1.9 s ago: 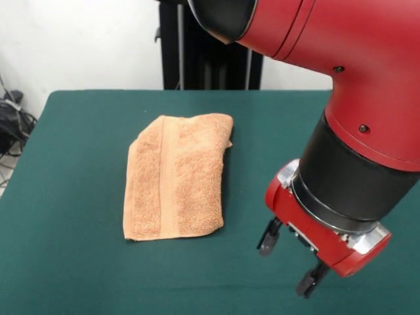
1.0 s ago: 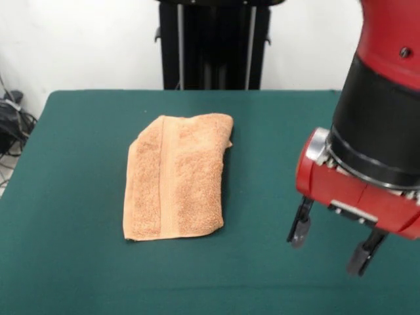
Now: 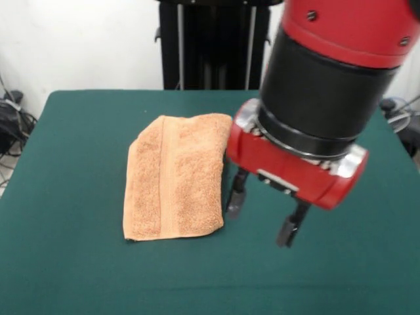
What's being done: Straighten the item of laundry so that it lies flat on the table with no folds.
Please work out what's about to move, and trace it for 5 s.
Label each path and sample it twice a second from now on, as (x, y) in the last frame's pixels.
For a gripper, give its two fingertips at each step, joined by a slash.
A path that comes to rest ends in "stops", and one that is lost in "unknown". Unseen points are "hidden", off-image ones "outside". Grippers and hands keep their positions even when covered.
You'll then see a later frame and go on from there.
gripper: (277, 242)/(238, 221) (240, 249)/(203, 229) (240, 246)/(204, 228) (246, 238)/(210, 221) (235, 231)/(200, 214) (202, 230)/(169, 213) (170, 244)/(138, 227) (147, 251)/(117, 234) (151, 243)/(123, 228) (152, 241)/(124, 226) (156, 243)/(128, 229)

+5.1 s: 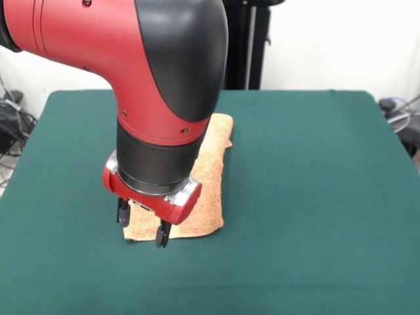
gripper: (156, 243)/(128, 228) (156, 235)/(129, 222) (155, 235)/(129, 222) (157, 237)/(131, 224) (156, 238)/(132, 226) (160, 242)/(137, 231) (161, 243)/(138, 233) (162, 243)/(138, 233) (160, 243)/(140, 234) (151, 240)/(151, 240) (151, 240)/(151, 240)

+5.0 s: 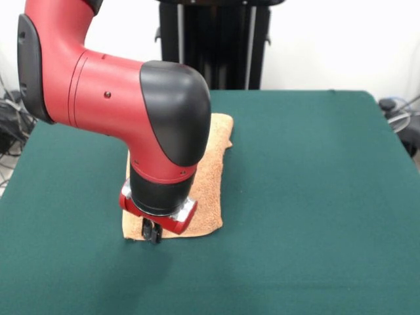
gripper: (151, 240)/(151, 240) (154, 243)/(131, 233) (153, 243)/(129, 233) (153, 243)/(129, 233) (153, 243)/(129, 233) (153, 243)/(129, 233) (152, 243)/(129, 233) (148, 247)/(124, 236) (143, 252)/(119, 241) (137, 249)/(113, 238) (131, 246)/(109, 235)

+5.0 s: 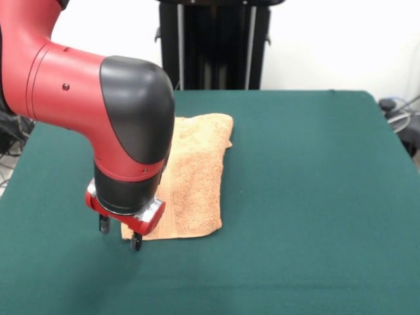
gripper: (132, 247)/(109, 236) (131, 246)/(108, 235) (131, 247)/(108, 236) (132, 247)/(109, 236) (132, 248)/(109, 236) (132, 248)/(110, 237) (133, 248)/(110, 237) (133, 249)/(111, 237) (133, 249)/(111, 237) (133, 249)/(111, 237) (132, 247)/(132, 247)

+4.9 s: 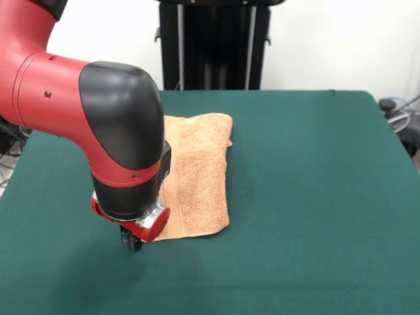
gripper: (132, 247)/(132, 247) (132, 247)/(132, 247) (132, 247)/(132, 247) (133, 249)/(122, 243) (133, 250)/(111, 239) (133, 251)/(112, 240) stops

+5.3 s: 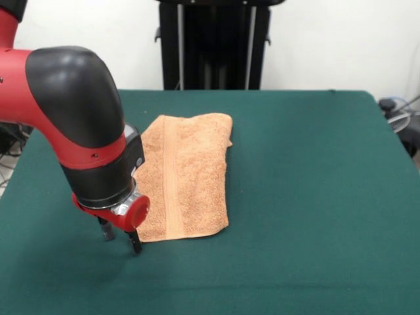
orange towel: (180, 178) (180, 178) (180, 178) (187, 177) (200, 173) (205, 169) stops
gripper: (134, 250)/(114, 241) (135, 249)/(115, 240) (139, 249)/(118, 241) (166, 251)/(143, 243) (205, 244)/(181, 238) (221, 226)/(197, 221) (210, 224)/(185, 218) (206, 225)/(182, 219) (207, 227)/(184, 222) (207, 228)/(183, 222) (202, 227)/(188, 224)

